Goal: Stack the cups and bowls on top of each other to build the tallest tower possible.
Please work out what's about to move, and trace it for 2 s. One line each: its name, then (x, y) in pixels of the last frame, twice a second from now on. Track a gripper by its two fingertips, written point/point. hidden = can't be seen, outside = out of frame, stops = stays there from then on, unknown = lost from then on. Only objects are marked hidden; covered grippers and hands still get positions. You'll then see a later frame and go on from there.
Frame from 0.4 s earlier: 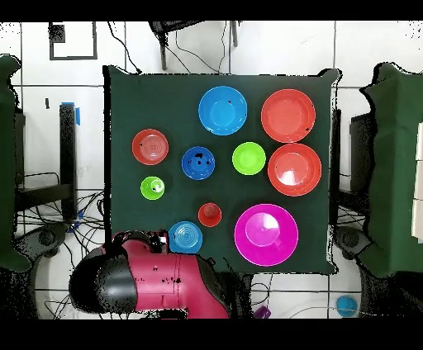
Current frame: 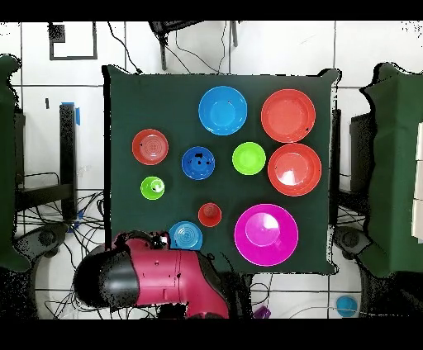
gripper: (146, 230)/(162, 230) (149, 231)/(164, 231) (157, 219)/(172, 219) (161, 214)/(174, 214) (164, 216)/(177, 216)

